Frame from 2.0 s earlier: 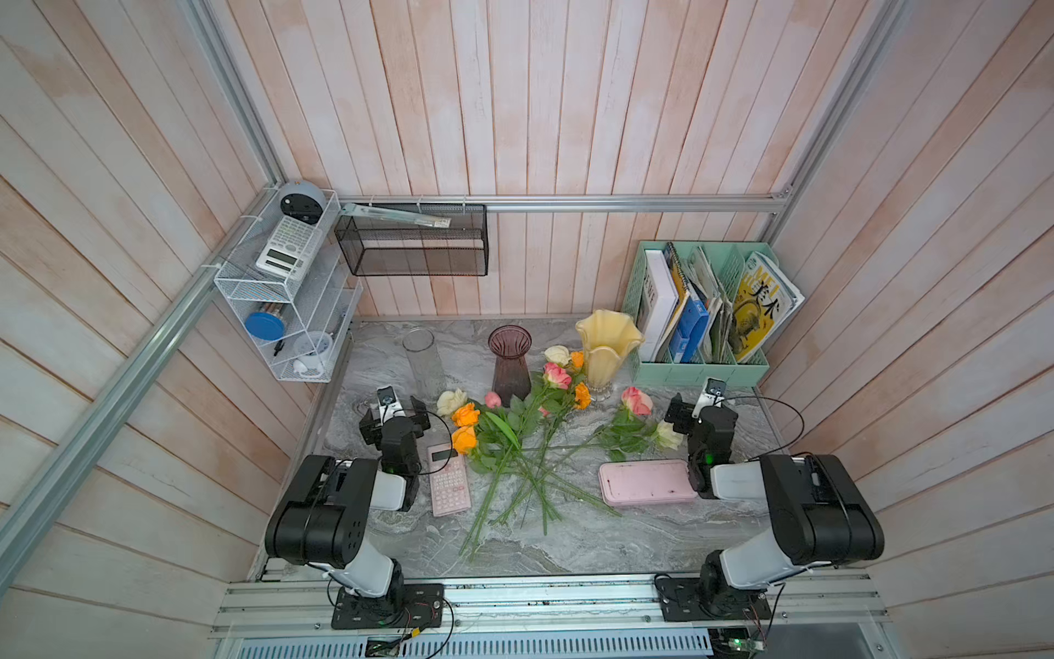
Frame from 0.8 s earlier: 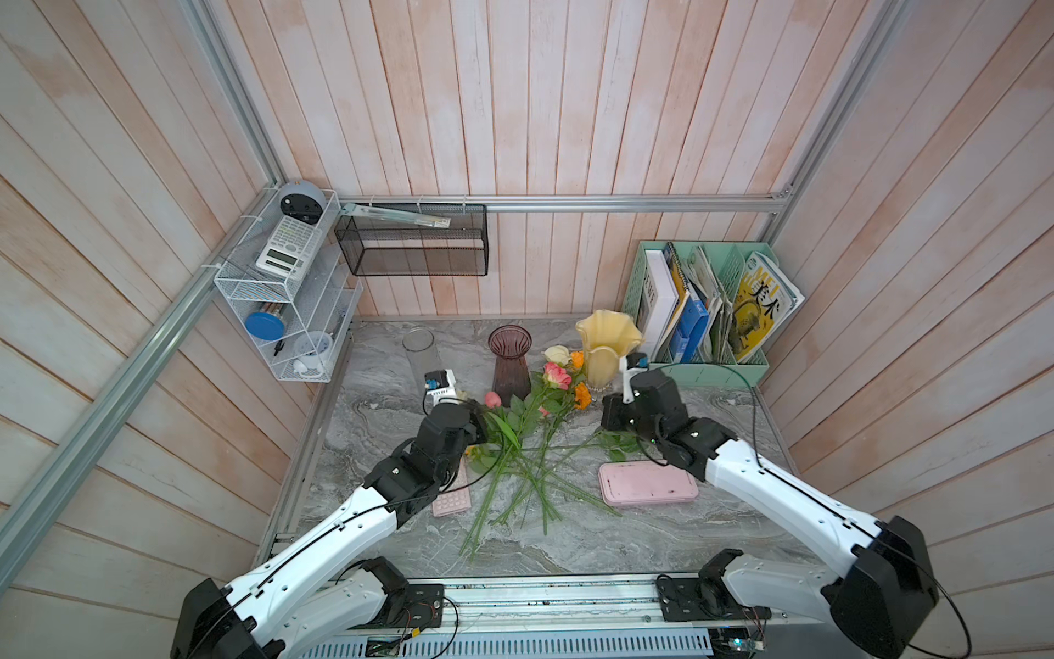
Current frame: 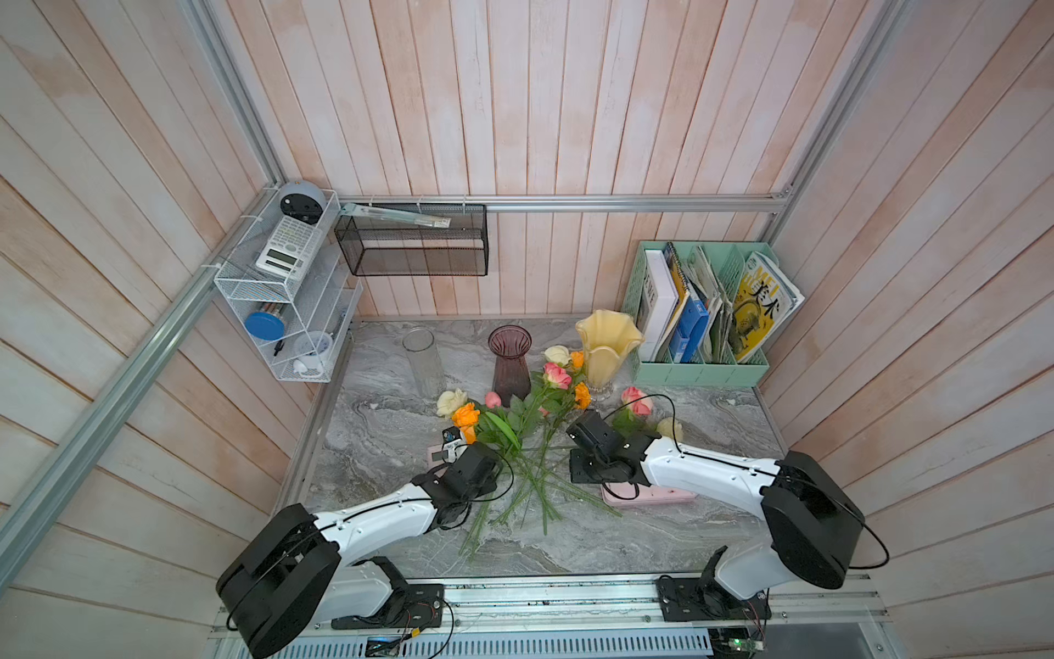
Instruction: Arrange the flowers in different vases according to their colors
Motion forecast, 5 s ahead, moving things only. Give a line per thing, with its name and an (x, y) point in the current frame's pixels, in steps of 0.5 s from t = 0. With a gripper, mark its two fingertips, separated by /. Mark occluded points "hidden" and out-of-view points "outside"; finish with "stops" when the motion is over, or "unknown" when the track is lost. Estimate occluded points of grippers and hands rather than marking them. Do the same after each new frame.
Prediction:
pink calculator: (448, 479) (448, 479) (430, 479) (419, 479) stops
pink pencil case: (649, 483) (651, 483) (680, 496) (708, 514) (716, 519) stops
robot's left gripper: (479, 473)/(480, 472) (469, 483)/(469, 483) (448, 476)/(448, 476) (445, 469)/(445, 468) (435, 462)/(445, 454) (469, 463)/(494, 456) (505, 466)/(530, 460) (518, 460)/(538, 453) (521, 460)/(536, 455) (523, 457)/(531, 455) (524, 455)/(526, 455)
robot's right gripper: (579, 469)/(581, 469) (600, 473)/(601, 473) (631, 467)/(632, 467) (683, 473)/(685, 474) (651, 452)/(656, 453) (595, 451)/(611, 453) (582, 459)/(597, 459) (585, 464)/(600, 463) (591, 468)/(605, 468) stops

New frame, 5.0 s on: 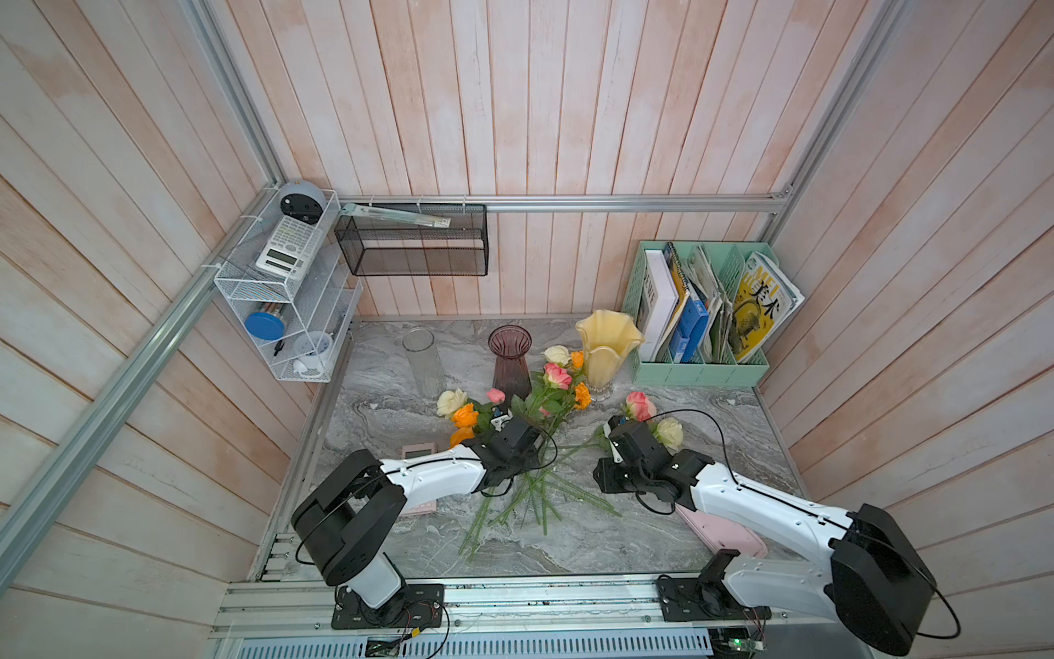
pink tulip: (514, 435) (523, 404) (526, 347) (508, 255) (503, 260) (504, 340) stops
robot's left gripper: (524, 456)/(527, 455) (518, 436)/(520, 436) (531, 362)/(533, 363) (504, 272)/(507, 273) (506, 276)/(508, 276) (500, 320)/(519, 322) (498, 323)/(536, 330) (516, 392)/(546, 407) (509, 430)/(531, 438) stops

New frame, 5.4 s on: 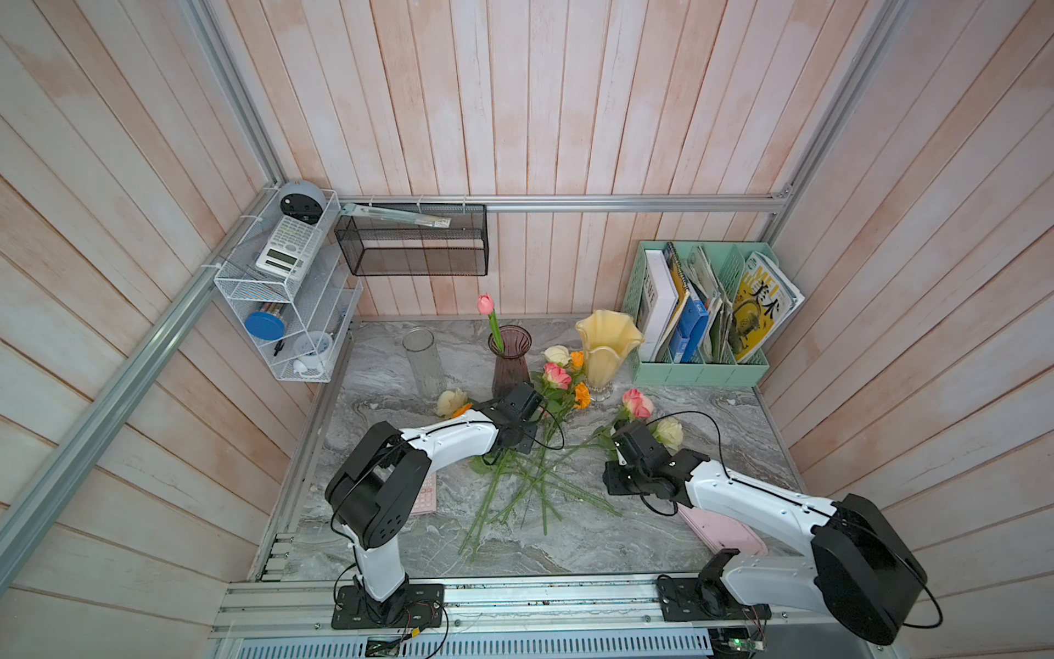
pink rose: (598, 440) (598, 440) (598, 440) (598, 440) (598, 440) (598, 440) (598, 440) (598, 440) (589, 433) (590, 407) (591, 346)
robot's left gripper: (515, 434)/(522, 436) (514, 429)/(519, 430) (513, 427)/(521, 430) (511, 440)/(528, 446) (485, 477)/(502, 480) (513, 495)/(529, 505) (517, 490)/(532, 500) (519, 490)/(528, 497) (523, 493)/(525, 494) (531, 484)/(533, 485) (527, 447)/(530, 449)

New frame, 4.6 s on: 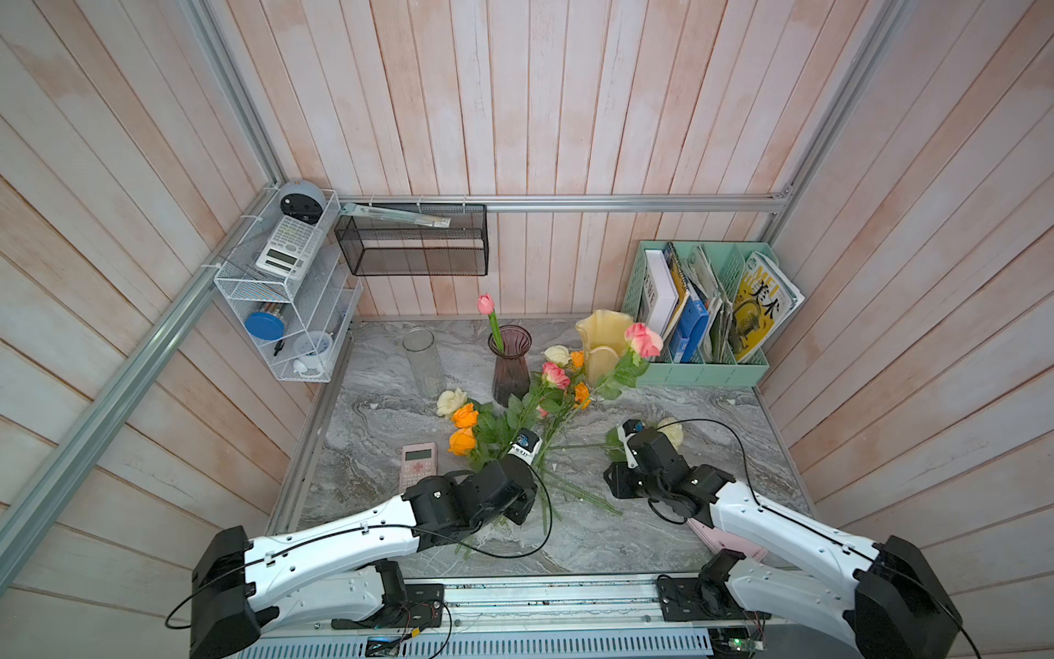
pink rose: (591, 400) (591, 333) (520, 189) (512, 181) (507, 189) (506, 209) (498, 233) (475, 297) (458, 315) stops
robot's left gripper: (527, 478)/(530, 480) (531, 438)/(534, 439) (510, 327)/(514, 327) (509, 299)/(512, 299) (512, 301)/(515, 301) (509, 309)/(511, 309) (504, 320)/(509, 320) (504, 328)/(520, 329) (509, 330)/(545, 335) (532, 394)/(562, 411) (523, 448)/(542, 460)

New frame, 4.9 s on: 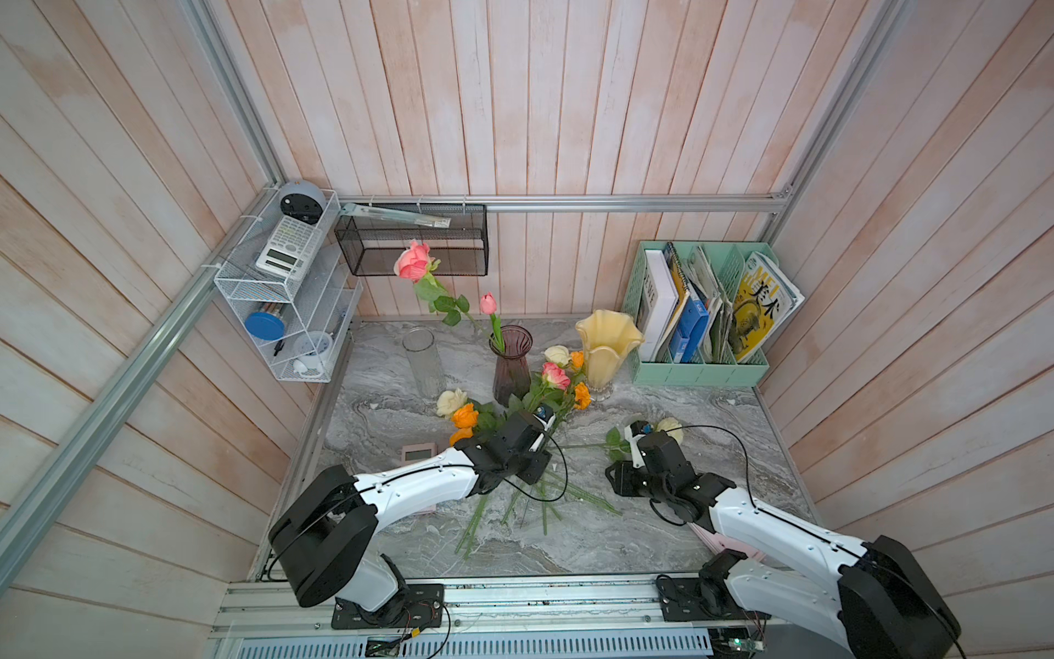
yellow-orange rose: (550, 414) (550, 414) (550, 414) (550, 414) (551, 408) (549, 385) (552, 353) (550, 314) (553, 263) (588, 213) (599, 169)
robot's left gripper: (527, 446)/(547, 460) (525, 451)/(542, 461) (531, 451)/(541, 458) (534, 454)/(541, 458) (539, 448)/(541, 449) (528, 440)/(530, 441) (523, 418)/(526, 419) (523, 391)/(526, 393) (527, 355)/(530, 356) (585, 309)/(587, 310) (602, 261)/(605, 262)

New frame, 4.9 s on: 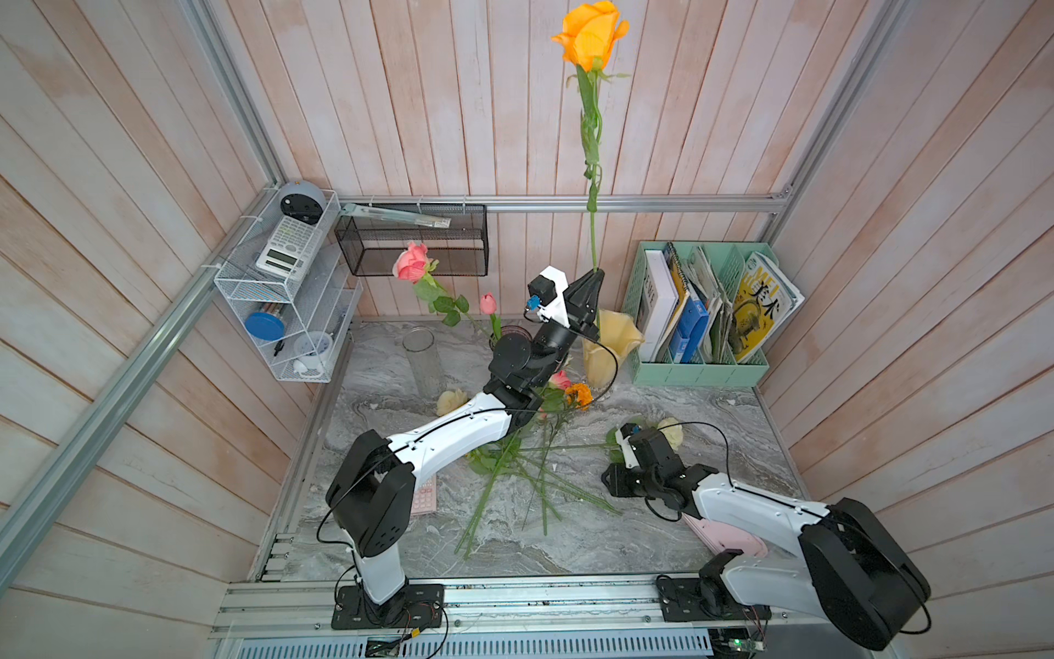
yellow-orange rose: (593, 165) (623, 185) (629, 213) (593, 249) (559, 284) stops
deep orange rose: (552, 438) (552, 438) (552, 438) (552, 438) (552, 438) (552, 438) (552, 438) (552, 438) (552, 438) (553, 432) (552, 415)
robot's left gripper: (598, 270)/(601, 271) (618, 265)/(620, 266) (612, 285)/(615, 286) (585, 304)/(614, 317) (564, 321)/(600, 340) (543, 412)/(569, 428) (536, 443)/(556, 453) (539, 447)/(553, 453) (542, 448)/(550, 451) (545, 446)/(547, 447) (543, 431)/(544, 431)

